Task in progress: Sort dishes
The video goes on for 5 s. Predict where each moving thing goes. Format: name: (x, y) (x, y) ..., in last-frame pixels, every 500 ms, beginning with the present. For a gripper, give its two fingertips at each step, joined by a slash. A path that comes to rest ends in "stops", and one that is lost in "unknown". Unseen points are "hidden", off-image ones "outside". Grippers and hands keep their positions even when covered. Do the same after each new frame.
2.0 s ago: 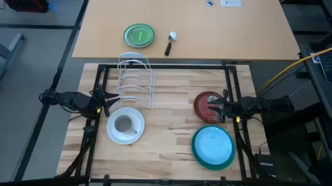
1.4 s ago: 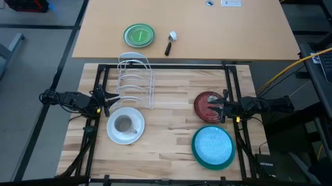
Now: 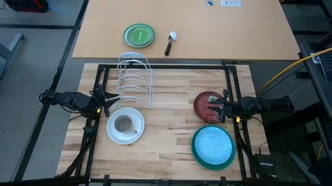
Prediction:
robot's left gripper: (119, 95)/(120, 98) (120, 95)/(121, 97) (122, 101)/(121, 103) (136, 118)/(135, 120) (146, 138)/(145, 142) (139, 141)/(139, 144) (134, 133)/(134, 137) (130, 131)/(131, 134) (131, 129)/(132, 132) (131, 126)/(133, 133) (125, 126)/(126, 134)

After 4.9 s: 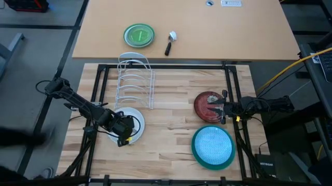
gray mug: (125, 125) (125, 125) (133, 125) (143, 126) (172, 114) (181, 85) (175, 80) (173, 81) stops
robot's left gripper: (127, 127)/(128, 135) (123, 126)/(124, 132) (126, 131)/(126, 131) (141, 134)/(141, 135) (174, 119)/(174, 119) (183, 87)/(183, 87) (177, 84)/(177, 84) (174, 86)/(174, 86) stops

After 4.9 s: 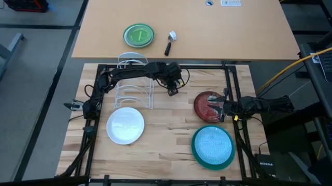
white plate: (126, 126) (126, 126) (126, 126) (126, 126) (126, 126) (126, 126) (126, 126) (126, 126) (126, 126) (129, 124) (134, 122)
robot's left gripper: (174, 84)/(175, 87) (157, 95)/(159, 99) (146, 106)/(148, 110) (123, 106)/(125, 109) (115, 113)/(118, 115) (112, 116)/(115, 117) (110, 115)/(113, 116) (112, 115)/(116, 116) (113, 113)/(116, 114) (112, 113)/(116, 113) (116, 118)/(120, 118)

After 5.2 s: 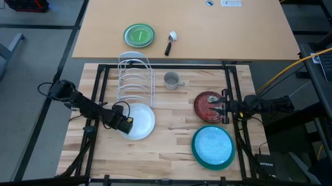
white plate: (136, 121) (146, 126) (149, 127) (151, 128) (151, 128) (151, 128) (150, 128) stops
robot's left gripper: (119, 120)/(123, 120) (128, 125)/(132, 126) (132, 126)/(135, 127) (133, 127)/(136, 128) stops
robot's right gripper: (209, 108)/(209, 104) (207, 108)/(206, 104) (199, 112)/(199, 109) (189, 117)/(188, 114) (174, 123)/(175, 120) (170, 127)/(171, 124) (168, 128)/(169, 125) (168, 130)/(168, 127) (167, 126)/(168, 124) (167, 127)/(169, 125) (165, 128)/(166, 126)

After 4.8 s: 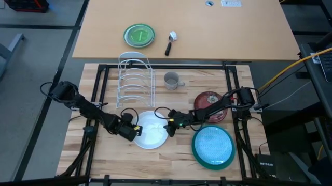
white plate: (149, 130) (149, 130) (150, 131) (150, 131) (150, 131) (149, 132) (148, 132) (147, 132) (146, 131) (147, 120) (140, 86)
robot's left gripper: (134, 129)/(137, 129) (134, 128)/(137, 129) (134, 129)/(137, 130) (136, 127)/(137, 127) (137, 127)/(138, 128) (137, 128)/(138, 129) (140, 127)/(142, 129) (141, 129)/(142, 130) (137, 124)/(138, 125) (139, 113)/(140, 115) (125, 79)/(126, 81)
robot's right gripper: (165, 128)/(167, 126) (163, 129)/(165, 127) (163, 129)/(164, 127) (164, 129)/(165, 126) (163, 129)/(164, 126) (163, 130)/(164, 127) (161, 130)/(161, 127) (161, 130)/(161, 127) (165, 120)/(165, 116) (174, 106)/(174, 101) (186, 97)/(186, 92)

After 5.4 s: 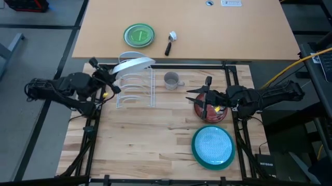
white plate: (133, 67) (132, 62) (134, 65) (136, 68) (137, 70) (138, 66) (134, 72) stops
robot's left gripper: (120, 64)/(121, 66) (120, 59)/(121, 60) (122, 66)/(123, 68) (121, 68)/(122, 70) (127, 64)/(127, 66) (129, 60)/(130, 61) (132, 66)/(132, 68) (134, 72)/(134, 73) (133, 70)/(133, 73) (129, 65)/(130, 69) (130, 63)/(132, 67)

